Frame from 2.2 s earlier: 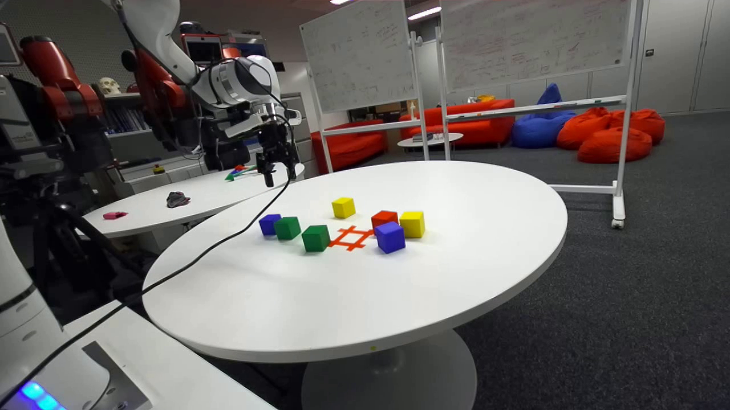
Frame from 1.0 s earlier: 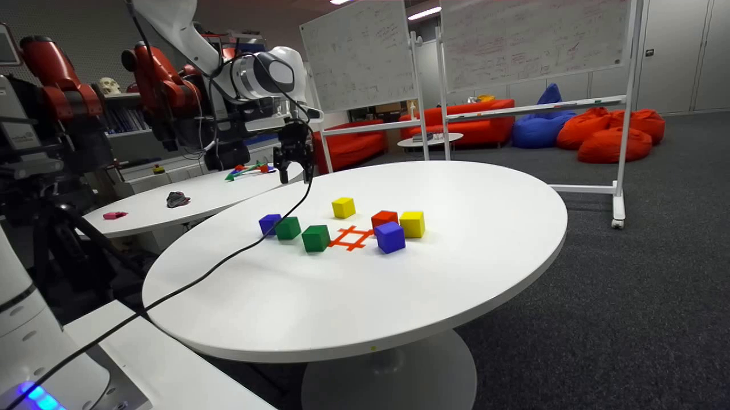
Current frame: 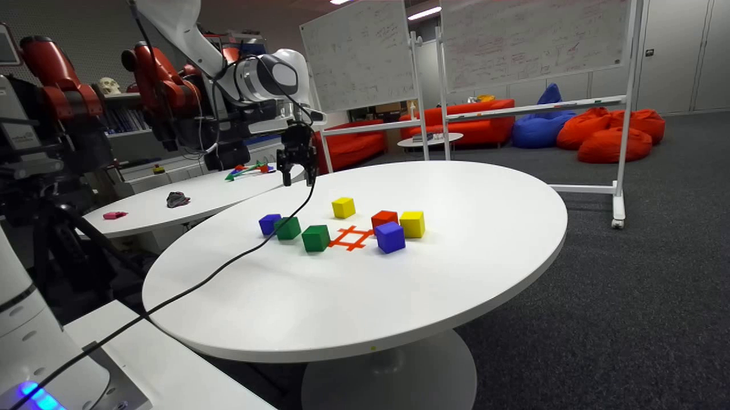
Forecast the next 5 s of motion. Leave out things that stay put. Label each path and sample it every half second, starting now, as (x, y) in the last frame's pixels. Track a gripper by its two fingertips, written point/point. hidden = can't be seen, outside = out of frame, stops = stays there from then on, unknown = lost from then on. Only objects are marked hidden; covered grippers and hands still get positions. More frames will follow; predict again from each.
gripper: (311, 186)/(290, 186) (317, 193)/(295, 193) (318, 196)/(297, 195) (328, 197)/(307, 195) (339, 197)/(319, 191) (339, 198)/(318, 192) (351, 199)/(331, 192) (357, 197)/(338, 187) (353, 197)/(335, 188) (348, 197)/(341, 194) (362, 184)/(362, 184)

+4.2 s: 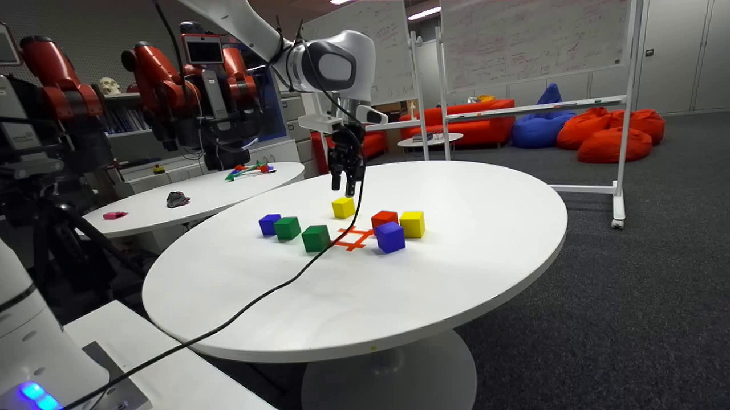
gripper: (351, 198)/(337, 191) (352, 194)/(349, 192) (365, 181)/(365, 180) (372, 181)/(371, 181) (372, 181)/(372, 181) (372, 181)/(372, 181) (377, 186)/(377, 186) (388, 198)/(388, 198) stops

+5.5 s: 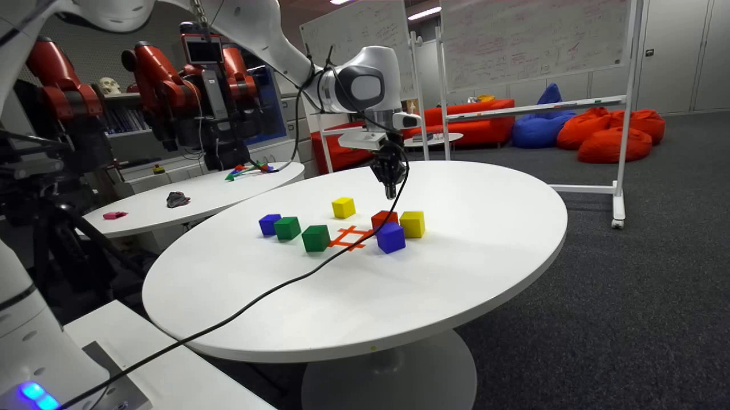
red cube: (384, 222) (384, 222) (384, 222) (384, 222) (384, 222) (383, 224) (374, 228) (370, 230) (366, 230) (360, 231) (356, 231)
gripper: (393, 200)/(392, 200) (401, 200)/(400, 200) (402, 201)/(402, 201) (401, 201)/(401, 201) (401, 203)/(401, 203) (402, 216)/(402, 216) (389, 231)/(388, 231) (387, 232)/(386, 232) (386, 232)/(386, 232) (380, 233)/(380, 233) (372, 234)/(372, 234)

